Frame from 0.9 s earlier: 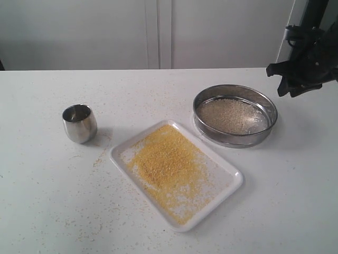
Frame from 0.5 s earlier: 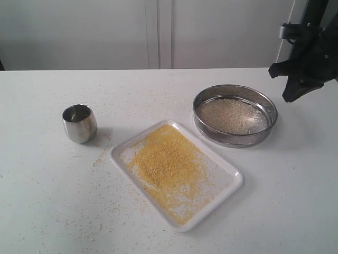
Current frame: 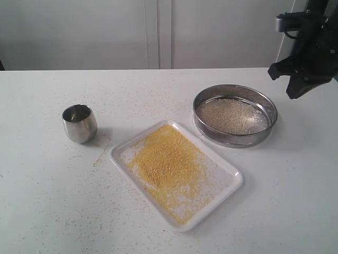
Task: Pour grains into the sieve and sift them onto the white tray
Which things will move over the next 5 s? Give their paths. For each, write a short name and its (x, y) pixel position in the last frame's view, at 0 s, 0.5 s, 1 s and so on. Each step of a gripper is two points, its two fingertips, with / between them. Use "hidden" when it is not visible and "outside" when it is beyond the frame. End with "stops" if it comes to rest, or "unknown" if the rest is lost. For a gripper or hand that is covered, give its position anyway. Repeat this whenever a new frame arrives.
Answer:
robot's right gripper: (292, 95)/(292, 95) (318, 85)/(318, 85) (330, 81)/(330, 81) outside outside outside outside stops

